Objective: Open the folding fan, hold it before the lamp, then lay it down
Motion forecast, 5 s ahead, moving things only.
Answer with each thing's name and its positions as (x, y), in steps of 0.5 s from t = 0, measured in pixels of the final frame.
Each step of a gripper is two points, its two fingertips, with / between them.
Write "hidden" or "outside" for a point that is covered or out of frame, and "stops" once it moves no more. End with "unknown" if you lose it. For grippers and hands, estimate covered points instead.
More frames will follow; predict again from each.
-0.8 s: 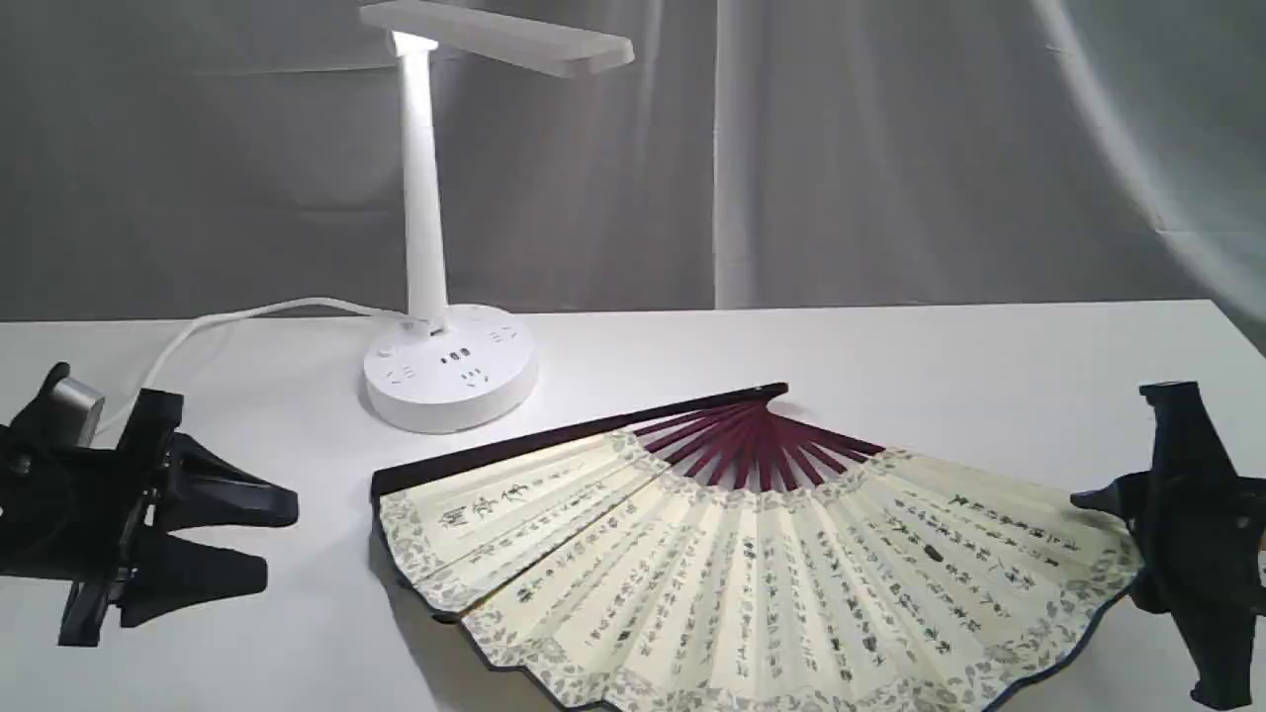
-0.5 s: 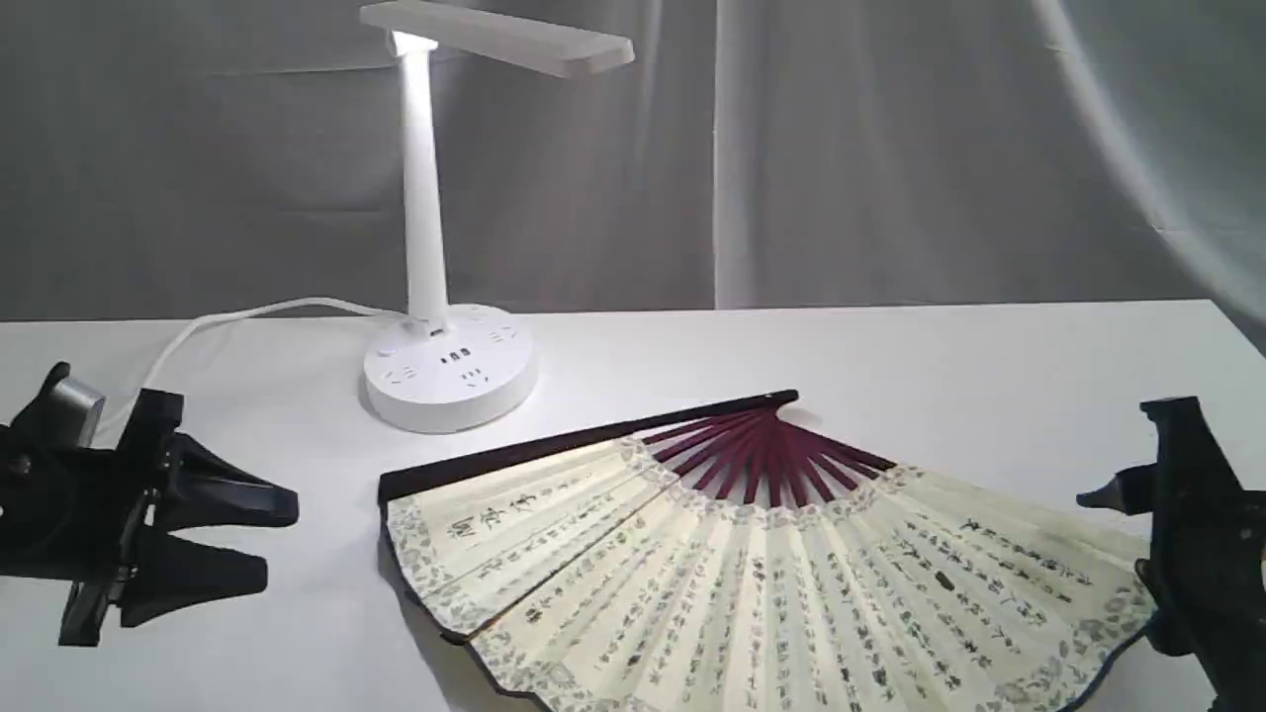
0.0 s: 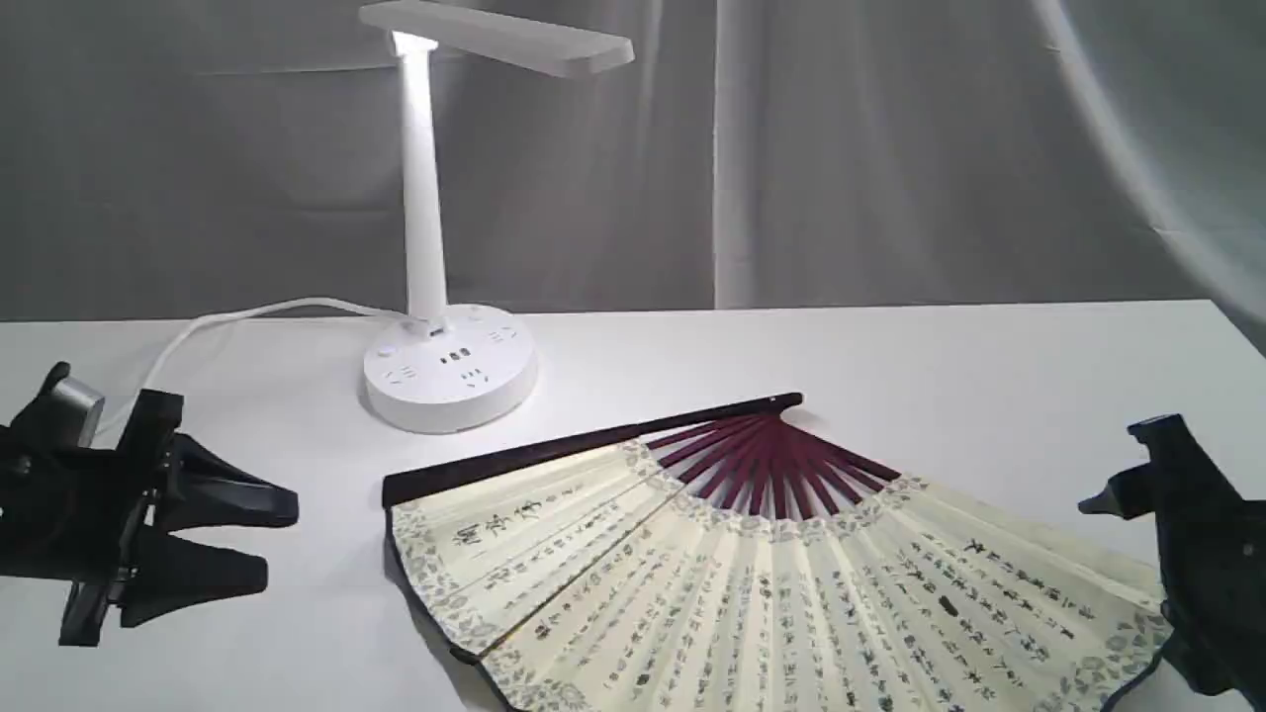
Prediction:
paper folding fan with calligraphy: (773, 578) (775, 552) stops
robot's left gripper: (270, 572)/(303, 508) (270, 572)/(302, 508) (270, 485)/(274, 478) (157, 438)/(159, 437) (168, 441)/(170, 441) (119, 439)/(122, 439) (16, 529)/(19, 528) outside outside outside outside
robot's right gripper: (1095, 506)/(1144, 618) (1179, 492)/outside (1204, 504)/outside outside (1258, 461)/(1258, 461) (1251, 476)/(1251, 476) outside outside outside outside outside

